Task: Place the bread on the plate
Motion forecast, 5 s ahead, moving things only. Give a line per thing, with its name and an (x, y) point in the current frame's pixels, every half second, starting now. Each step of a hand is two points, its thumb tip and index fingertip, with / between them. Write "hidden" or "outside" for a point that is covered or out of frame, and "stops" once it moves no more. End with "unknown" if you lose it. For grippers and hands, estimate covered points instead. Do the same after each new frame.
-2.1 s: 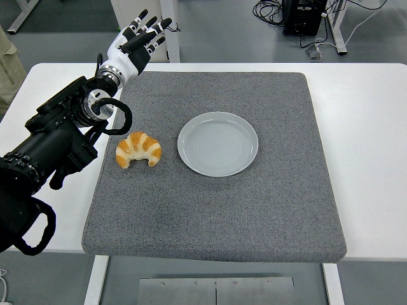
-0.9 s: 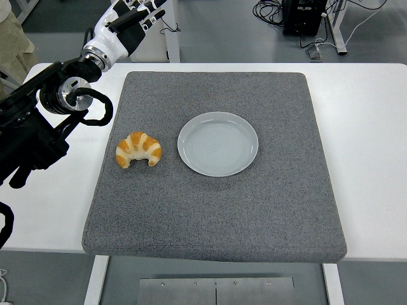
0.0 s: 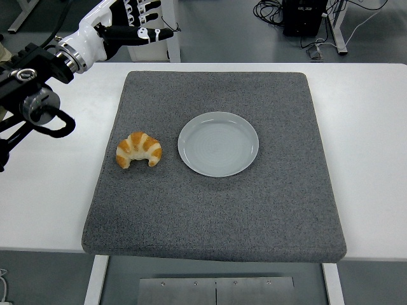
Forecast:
croissant bread: (139, 149) (139, 149) (139, 149) (139, 149) (139, 149) (139, 149) (139, 149) (141, 144) (144, 135) (143, 73) (148, 39)
white and black robot hand: (172, 33)/(154, 0) (157, 98)/(155, 29) (146, 150)/(155, 88) (139, 159)/(151, 101) (143, 162)/(153, 107) (148, 162)/(157, 109) (148, 162)/(158, 112) (150, 156)/(159, 118) (153, 145)/(163, 124) (153, 85)/(164, 62) (159, 51)/(172, 29)

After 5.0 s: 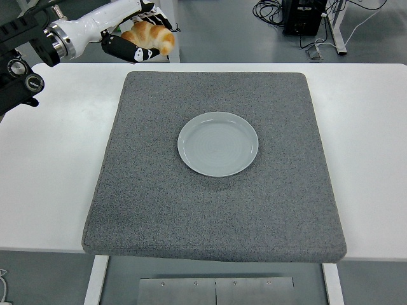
croissant bread: (148, 39) (190, 45) (232, 67) (243, 102) (227, 126) (224, 145) (220, 143) stops
white and black robot hand: (159, 51)/(172, 29) (199, 60)/(215, 37) (238, 81)/(257, 60) (248, 115)/(266, 99) (233, 137)/(248, 122) (230, 155)/(247, 138) (224, 155)/(247, 122) (219, 150)/(247, 102) (222, 128)/(248, 72) (227, 91)/(238, 31) (217, 48)/(203, 0)

